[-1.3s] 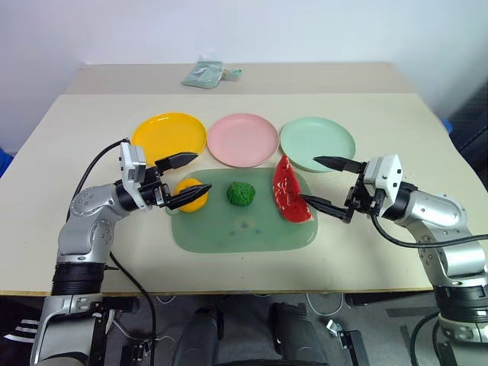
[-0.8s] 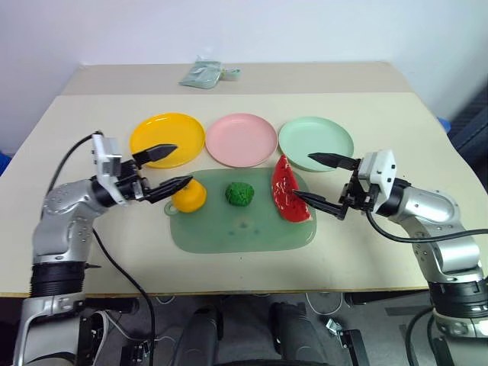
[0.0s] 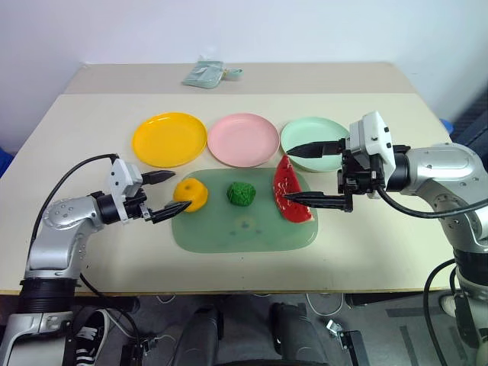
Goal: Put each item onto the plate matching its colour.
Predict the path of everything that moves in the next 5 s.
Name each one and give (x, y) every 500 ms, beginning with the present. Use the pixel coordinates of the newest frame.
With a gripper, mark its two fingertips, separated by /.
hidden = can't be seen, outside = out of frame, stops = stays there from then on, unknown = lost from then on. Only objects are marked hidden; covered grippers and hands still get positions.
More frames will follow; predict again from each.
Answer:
orange: (191, 194) (191, 190) (170, 164) (151, 142) (153, 144) (153, 144) (153, 144) (152, 144) (146, 146) stops
green cabbage: (240, 194) (240, 194) (240, 194) (240, 194) (240, 194) (240, 194) (239, 194) (268, 154) (315, 119) (313, 137) (312, 145)
left gripper: (175, 173)/(191, 202) (185, 173)/(201, 197) (165, 150)/(187, 163) (150, 115)/(178, 123) (173, 116)/(195, 138) (176, 144)/(193, 172) (179, 171)/(190, 205) (174, 166)/(188, 200) (171, 152)/(188, 184) (169, 159)/(183, 191) (172, 162)/(184, 195)
right gripper: (286, 153)/(283, 196) (285, 150)/(280, 194) (285, 131)/(273, 171) (282, 115)/(265, 151) (273, 126)/(257, 162) (259, 153)/(245, 181) (245, 180)/(232, 199) (271, 147)/(259, 161) (320, 114)/(307, 126) (329, 102)/(307, 125) (305, 130)/(283, 155)

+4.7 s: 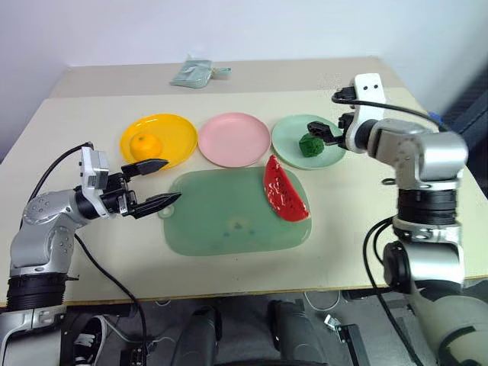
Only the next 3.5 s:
red watermelon slice: (284, 193) (285, 193) (283, 194) (275, 168) (266, 135) (250, 124) (243, 127) (236, 130)
left gripper: (169, 162)/(181, 194) (174, 162)/(185, 195) (175, 165)/(187, 197) (173, 155)/(189, 185) (170, 142)/(190, 169) (166, 141)/(188, 167) (164, 151)/(183, 178) (161, 160)/(179, 190)
right gripper: (333, 98)/(307, 125) (287, 152)/(268, 175) (281, 181)/(262, 196) (275, 158)/(260, 170) (268, 127)/(256, 138) (266, 131)/(257, 146) (280, 156)/(273, 183) (295, 180)/(290, 219)

